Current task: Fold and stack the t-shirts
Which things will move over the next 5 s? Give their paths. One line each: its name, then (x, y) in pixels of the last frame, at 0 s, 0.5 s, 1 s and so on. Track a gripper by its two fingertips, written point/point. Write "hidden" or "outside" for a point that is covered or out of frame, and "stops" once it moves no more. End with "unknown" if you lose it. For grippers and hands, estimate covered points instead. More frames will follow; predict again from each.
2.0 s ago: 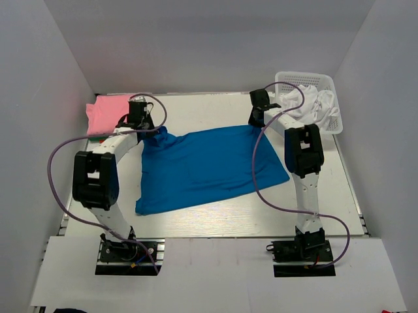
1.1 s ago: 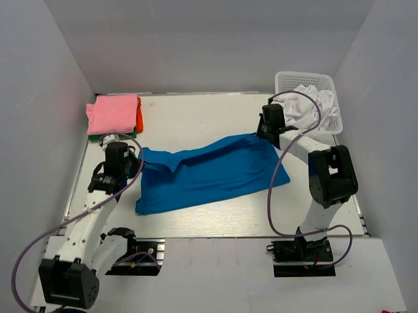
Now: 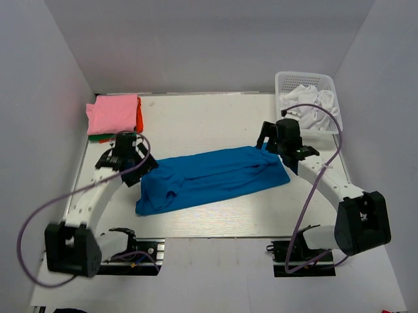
blue t-shirt: (209, 179) (209, 179) (209, 179) (209, 178) (210, 177) (210, 177) (209, 169) (202, 158) (206, 158) stops
robot's left gripper: (140, 179)/(156, 167) (141, 168)/(151, 164) (146, 161)/(146, 161) (137, 160)/(137, 160) (122, 172)/(131, 159) (144, 163)/(157, 149) (159, 166)/(173, 153) (186, 107)/(197, 98) (199, 104)/(209, 96) (192, 95)/(207, 91) (190, 196)/(207, 195)
robot's right gripper: (259, 141)/(278, 145) (245, 150)/(263, 153) (245, 152)/(263, 155) (248, 150)/(264, 155) (250, 148)/(267, 154) (257, 145)/(275, 150) (252, 156)/(270, 161) (219, 220)/(233, 209) (213, 225)/(222, 208) (219, 203)/(236, 194) (228, 209)/(245, 203)

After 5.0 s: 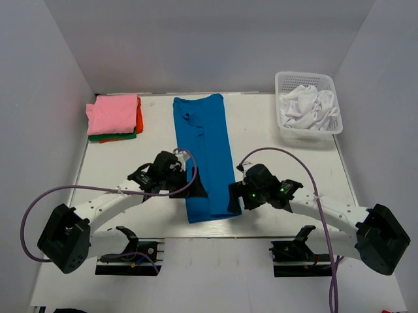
blue t-shirt: (206, 158) (206, 158) (206, 158) (205, 151) (203, 140) (203, 134) (202, 132) (202, 131) (202, 131) (202, 131) (202, 145)
robot's left gripper: (190, 196)/(207, 195) (183, 222)/(198, 221) (196, 221)/(196, 221) (195, 208)/(195, 208) (190, 163)/(190, 163) (189, 139)/(189, 139) (183, 131)/(183, 131) (171, 130)/(189, 124) (175, 165)/(192, 160) (185, 166)/(185, 166) (184, 176)/(184, 176)
robot's right gripper: (228, 209)/(245, 203) (230, 214)/(245, 210) (237, 215)/(238, 214) (236, 197)/(236, 197) (228, 157)/(228, 157) (222, 129)/(222, 129) (220, 124)/(220, 124) (210, 122)/(227, 120) (223, 151)/(239, 151) (225, 159)/(231, 159) (235, 167)/(235, 167)

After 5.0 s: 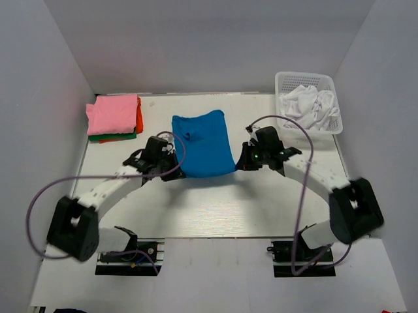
blue t-shirt: (202, 145) (207, 162) (207, 157) (206, 154) (205, 155) (207, 154) (195, 146) (165, 127) (140, 113) (127, 108) (119, 111)
robot's left gripper: (185, 176)/(185, 176) (185, 171)/(185, 171) (181, 146)/(181, 146) (178, 138)/(178, 138) (165, 150)/(184, 142) (181, 158)/(188, 155) (179, 144)/(179, 144) (153, 111)/(153, 111) (123, 85)/(123, 85) (105, 95)/(105, 95) (80, 111)/(99, 107)
robot's right gripper: (236, 167)/(236, 167) (239, 160)/(239, 160) (234, 133)/(234, 133) (228, 125)/(228, 125) (224, 129)/(239, 131) (231, 139)/(247, 141) (238, 139)/(256, 141) (241, 139)/(259, 141) (240, 136)/(257, 138) (237, 132)/(255, 135) (238, 129)/(256, 132)

